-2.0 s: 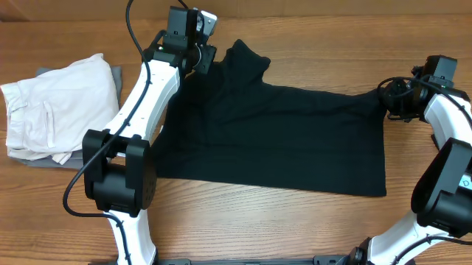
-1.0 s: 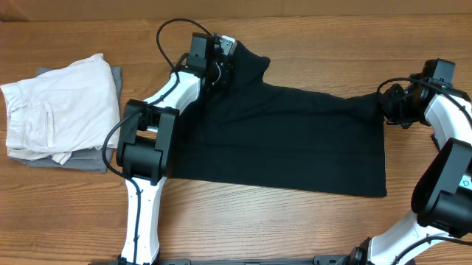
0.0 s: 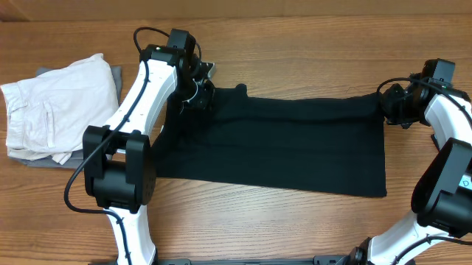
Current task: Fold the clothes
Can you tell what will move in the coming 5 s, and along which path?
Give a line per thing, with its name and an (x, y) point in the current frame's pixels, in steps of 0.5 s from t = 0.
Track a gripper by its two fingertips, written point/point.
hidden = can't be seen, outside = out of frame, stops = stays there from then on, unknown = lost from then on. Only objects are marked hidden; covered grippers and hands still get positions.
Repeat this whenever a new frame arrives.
black T-shirt: (268, 139) (268, 139) (268, 139) (268, 138) (268, 137) (272, 140) (276, 142) stops
robot's left gripper: (197, 107)/(213, 109) (197, 70)/(222, 77) (213, 92)/(219, 94) (218, 74)/(218, 74) (210, 64)/(210, 64) (216, 82)/(216, 82) (203, 92)/(203, 92) (203, 118)/(204, 118) (202, 128)/(205, 129) (196, 128)/(204, 131) (161, 103)/(182, 104)
robot's right gripper: (379, 107)/(379, 108) (378, 107)/(379, 108) (378, 107)/(379, 108) (378, 107)/(379, 108) (385, 101)/(385, 101) (387, 98)/(387, 98) (388, 100)/(388, 101) (389, 101)/(389, 101) stops

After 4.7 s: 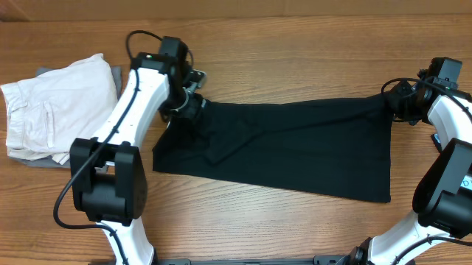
black T-shirt: (279, 146) (278, 145) (277, 145) (275, 143) (270, 139) stops
robot's left gripper: (180, 113)/(198, 118) (163, 107)/(183, 105) (177, 105)/(190, 99) (176, 96)/(176, 96) (163, 94)/(163, 94) (161, 96)/(177, 87) (222, 106)/(243, 112) (214, 106)/(231, 112) (230, 120)/(231, 121) (227, 113)/(228, 113) (221, 104)/(221, 104)

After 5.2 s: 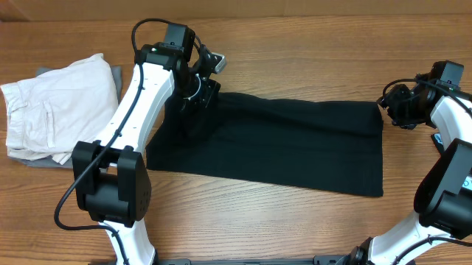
robot's left gripper: (216, 101)/(216, 101) (211, 100)/(211, 100) (211, 99)/(211, 99) (211, 99)/(211, 99) (211, 99)/(211, 99) (209, 100)/(209, 100) (201, 94)/(201, 94) (203, 96)/(204, 96) (197, 111)/(202, 113) (205, 127)/(221, 134) (201, 138)/(215, 144)
robot's right gripper: (378, 102)/(389, 113) (374, 123)/(381, 130) (372, 133)/(384, 147) (370, 137)/(377, 146) (368, 141)/(370, 145) (376, 126)/(376, 126) (392, 102)/(392, 103) (394, 98)/(394, 98) (405, 136)/(405, 136) (409, 141)/(410, 141) (410, 140)/(410, 140)

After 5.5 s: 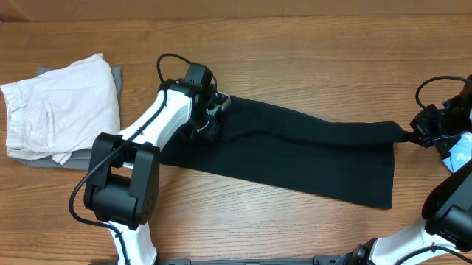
black T-shirt: (274, 148) (274, 148) (274, 148) (274, 149) (273, 150) (273, 150) (272, 150) (272, 150) (272, 150) (266, 147) (240, 137)
robot's left gripper: (208, 132)/(218, 136) (212, 132)/(212, 132) (192, 117)/(192, 118) (187, 122)/(188, 122) (186, 121)/(187, 121) (184, 120)/(186, 121) (184, 120)/(186, 121) (176, 118)/(192, 123) (170, 94)/(190, 98) (194, 107)/(195, 107) (160, 101)/(161, 101)
robot's right gripper: (410, 139)/(410, 139) (410, 139)/(410, 139) (409, 142)/(409, 143) (410, 158)/(410, 158) (411, 165)/(411, 165) (407, 167)/(408, 167) (398, 169)/(400, 171) (400, 161)/(411, 174) (391, 141)/(400, 155) (390, 141)/(399, 155) (382, 135)/(393, 149)

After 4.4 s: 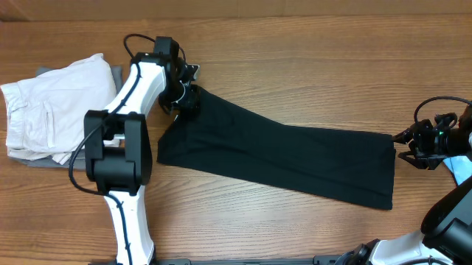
black T-shirt: (271, 149) (246, 139) (238, 136) (237, 135) (237, 135) (244, 132) (244, 132) (244, 132) (241, 132) (235, 133) (234, 133)
robot's left gripper: (190, 107)/(198, 108) (167, 102)/(167, 102) (160, 101)/(160, 101) (160, 102)/(161, 102) (160, 103)/(160, 103) (157, 102)/(157, 102) (149, 106)/(163, 102) (185, 94)/(186, 94) (200, 143)/(202, 143) (184, 143)/(185, 142) (184, 143)/(186, 142)
robot's right gripper: (390, 140)/(399, 155) (389, 137)/(399, 152) (351, 118)/(364, 128) (348, 124)/(360, 132) (355, 128)/(356, 128) (364, 119)/(364, 119) (371, 115)/(379, 124) (351, 132)/(352, 133) (347, 151)/(348, 152) (354, 121)/(355, 121) (329, 123)/(329, 124)

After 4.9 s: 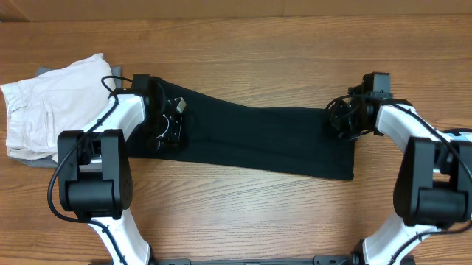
black T-shirt: (235, 133) (233, 133) (232, 135) (231, 136) (231, 137) (241, 137) (244, 137) (236, 135) (230, 134) stops
robot's left gripper: (184, 143)/(186, 142) (184, 143)/(186, 142) (170, 131)/(181, 130) (163, 107)/(177, 106) stops
robot's right gripper: (324, 124)/(325, 124) (362, 126)/(364, 129) (357, 141)/(371, 159) (331, 145)/(342, 157) (334, 159)/(335, 159) (359, 152)/(359, 152) (333, 156)/(333, 156) (312, 145)/(312, 145) (292, 145)/(298, 146) (279, 147)/(290, 149) (335, 127)/(335, 127)

